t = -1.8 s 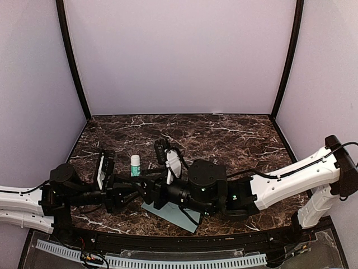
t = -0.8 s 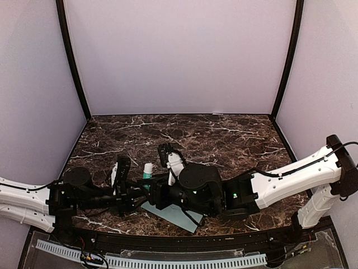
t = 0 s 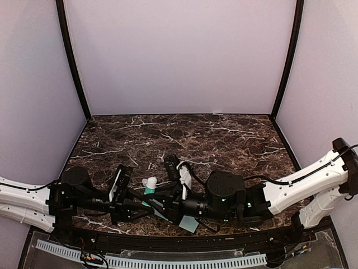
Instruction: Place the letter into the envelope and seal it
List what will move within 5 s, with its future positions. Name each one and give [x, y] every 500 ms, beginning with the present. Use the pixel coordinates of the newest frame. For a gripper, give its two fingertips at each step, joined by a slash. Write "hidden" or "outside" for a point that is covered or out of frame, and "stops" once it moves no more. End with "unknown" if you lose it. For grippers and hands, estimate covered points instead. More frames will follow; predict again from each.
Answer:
green and white glue stick: [149, 192] [150, 187] [150, 183] [152, 184] [151, 193] [151, 190] [153, 184] [154, 187] [147, 187] [144, 184] [159, 182]
robot's left gripper: [155, 206]/[154, 211] [153, 217]/[150, 223] [155, 196]/[155, 201] [156, 194]/[157, 199] [159, 209]/[157, 215] [158, 212]/[155, 218] [160, 193]/[161, 198] [162, 202]/[161, 207] [156, 209]/[153, 214] [155, 198]/[154, 204] [159, 198]/[156, 212]
robot's right gripper: [144, 196]/[147, 193] [140, 206]/[144, 198] [142, 189]/[153, 181] [143, 185]/[148, 183] [144, 199]/[147, 195] [142, 205]/[149, 192] [143, 182]/[149, 179] [144, 188]/[148, 185] [135, 202]/[144, 190] [137, 193]/[141, 189] [149, 192]/[152, 188]

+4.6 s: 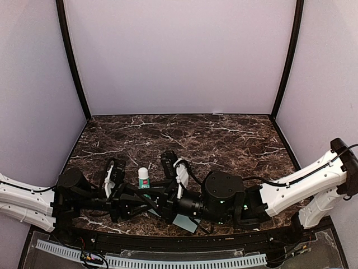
green and white glue stick: [144, 183] [164, 182] [162, 195] [159, 209] [160, 208] [158, 198] [157, 197] [158, 196] [159, 196] [192, 187] [211, 188]
robot's left gripper: [155, 198]/[154, 204] [159, 199]/[156, 215] [157, 198]/[153, 213] [162, 206]/[160, 214] [161, 201]/[160, 206] [159, 194]/[158, 198] [159, 193]/[158, 197] [160, 193]/[159, 197] [160, 192]/[159, 196] [143, 179]/[154, 186] [141, 180]/[154, 184]
robot's right gripper: [137, 192]/[141, 189] [158, 192]/[162, 188] [161, 219]/[163, 214] [156, 222]/[159, 218] [155, 222]/[164, 204] [153, 209]/[160, 200] [152, 207]/[160, 197] [153, 204]/[160, 195] [154, 204]/[158, 199] [192, 188]/[197, 185] [208, 191]/[212, 189]

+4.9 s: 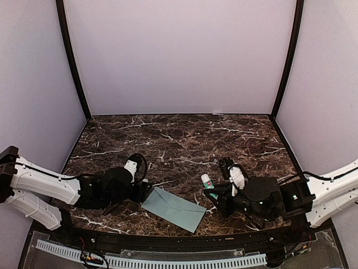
green and white glue stick: [210, 187] [216, 189] [220, 191] [226, 189] [227, 188] [224, 188] [221, 187] [223, 188] [228, 187] [235, 180] [237, 181]
small white cap: [145, 182] hidden hidden hidden hidden [190, 193] [190, 193] [191, 192] [193, 191] hidden hidden
robot's left gripper: [138, 180]/[152, 185] [141, 180]/[154, 183] [143, 180]/[151, 182] [164, 175]/[168, 177] [190, 188]/[194, 192] [187, 187]/[195, 196] [180, 190]/[188, 200] [186, 192]/[193, 199] [192, 190]/[196, 194] [189, 179]/[192, 183] [179, 189]/[181, 195]
robot's right gripper: [205, 191]/[210, 188] [211, 193]/[216, 190] [214, 194]/[219, 192] [223, 193]/[228, 191] [224, 191]/[228, 189] [220, 189]/[224, 187] [217, 194]/[221, 192] [219, 192]/[223, 191] [225, 190]/[228, 189] [231, 184]/[235, 182] [233, 184]/[236, 183]

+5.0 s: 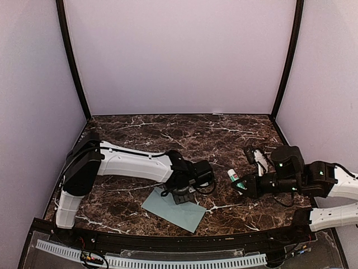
green and white glue stick: [237, 182] [237, 182] [238, 183] [234, 181] [230, 182] [231, 183] [229, 185] [229, 186] [229, 187] [229, 185] [224, 182]
small white cap: hidden hidden [183, 194] [182, 191] [182, 191] [182, 191] [182, 191] [182, 191] [182, 190] [183, 186] [181, 186]
robot's left gripper: [179, 189]/[181, 195] [180, 187]/[184, 198] [180, 186]/[185, 198] [163, 175]/[169, 187] [167, 182]/[171, 193] [174, 188]/[178, 198] [178, 187]/[182, 197] [180, 188]/[183, 195] [182, 189]/[183, 193] [182, 186]/[184, 190] [179, 180]/[181, 184]
robot's right gripper: [233, 184]/[236, 183] [233, 184]/[237, 183] [234, 185]/[238, 184] [230, 182]/[232, 180] [225, 184]/[228, 182] [227, 186]/[229, 184] [225, 189]/[228, 187] [225, 190]/[227, 188] [225, 190]/[227, 188] [224, 189]/[227, 186] [222, 173]/[225, 170]

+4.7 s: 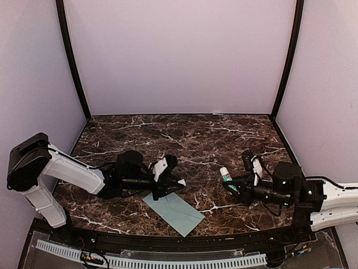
green and white glue stick: [229, 180] [220, 184] [211, 188] [203, 193] [197, 196] [194, 197] [193, 198] [192, 200] [191, 201] [190, 202] [189, 203]
small white cap: [182, 183] [181, 189] [180, 195] [180, 197] [180, 196] [180, 197] [181, 198] [182, 200] stops
robot's left gripper: [181, 182]/[183, 186] [179, 183]/[179, 187] [180, 196]/[179, 199] [180, 197]/[179, 200] [180, 197]/[179, 200] [181, 198]/[179, 201] [181, 200]/[180, 202] [182, 201]/[181, 204] [182, 201]/[181, 204] [183, 203]/[182, 206] [183, 204]/[183, 207]
robot's right gripper: [224, 183]/[227, 181] [218, 171]/[222, 167] [209, 189]/[210, 182] [201, 200]/[201, 193] [196, 201]/[197, 194] [195, 202]/[196, 194] [195, 203]/[195, 196] [196, 203]/[196, 197] [197, 204]/[197, 197] stops

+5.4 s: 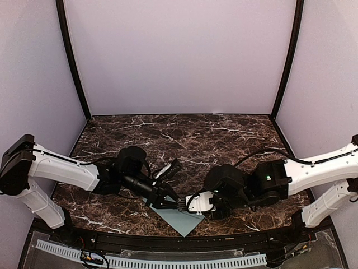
green and white glue stick: [187, 204] [182, 205] [182, 204] [188, 211] [190, 212] [183, 206] [185, 206] [193, 210] [183, 193] [197, 164] [209, 159]
small white cap: [178, 203] [173, 203] [171, 203] [177, 208] [180, 209] [173, 203] [176, 203] [184, 205] [175, 185] [192, 155] [205, 150]
robot's left gripper: [183, 205]/[183, 207] [182, 207]/[182, 209] [182, 210]/[182, 213] [181, 213]/[180, 217] [182, 208]/[181, 212] [184, 206]/[185, 209] [184, 205]/[186, 208] [185, 204]/[185, 208] [187, 182]/[186, 192] [173, 172]/[177, 185] [143, 153]/[156, 161]
robot's right gripper: [198, 206]/[197, 200] [194, 209]/[194, 203] [192, 215]/[192, 209] [190, 221]/[191, 215] [190, 217]/[191, 212] [193, 211]/[193, 204] [192, 209]/[193, 203] [190, 216]/[191, 211] [178, 200]/[179, 195] [192, 169]/[195, 165] [208, 163]/[212, 161]

